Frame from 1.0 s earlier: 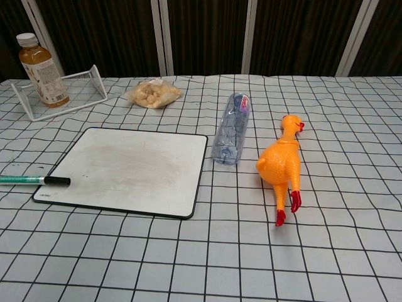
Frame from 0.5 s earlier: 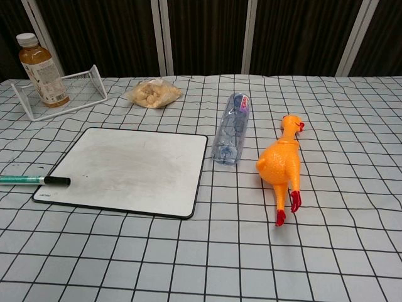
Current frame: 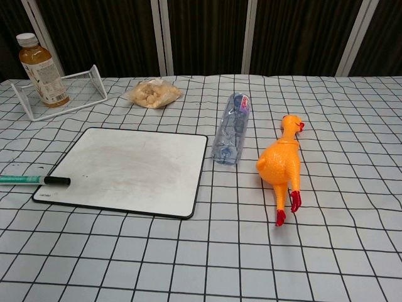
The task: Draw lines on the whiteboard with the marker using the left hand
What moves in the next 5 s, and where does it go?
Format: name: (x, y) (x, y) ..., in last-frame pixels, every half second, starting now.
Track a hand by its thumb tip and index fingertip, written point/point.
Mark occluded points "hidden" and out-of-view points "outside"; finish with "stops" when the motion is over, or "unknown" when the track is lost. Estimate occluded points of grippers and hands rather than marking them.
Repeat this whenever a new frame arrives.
green marker with black cap: (30, 181) (30, 181) (31, 180) (34, 177) (51, 156) (94, 100) (133, 118) (157, 128) (163, 135) (146, 134) (138, 103)
left robot hand: outside (6, 185)/(13, 168) (20, 185)/(25, 172) (32, 184)/(35, 172) (49, 164)/(48, 152) (96, 109)/(89, 94) (135, 126)/(130, 113) (158, 136)/(154, 123) (165, 142)/(160, 130) (147, 141)/(143, 129) (139, 110)/(134, 97)

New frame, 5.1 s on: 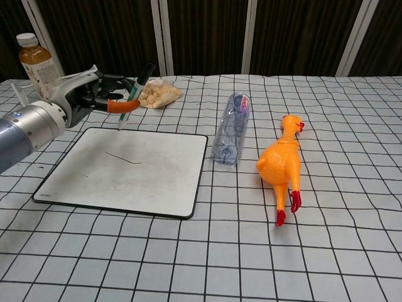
green marker with black cap: (136, 96) (156, 105) (172, 118) (178, 123) (173, 131) (154, 139) (119, 108) (83, 68) (61, 97) (51, 142) (54, 163)
left robot hand: (138, 103)/(133, 90) (159, 113)/(154, 100) (175, 125)/(170, 113) (181, 130)/(176, 119) (175, 138)/(170, 127) (156, 146)/(151, 135) (122, 117)/(115, 103) (87, 80)/(80, 64) (61, 108)/(57, 94) (49, 147)/(50, 135) (37, 164)/(38, 147)

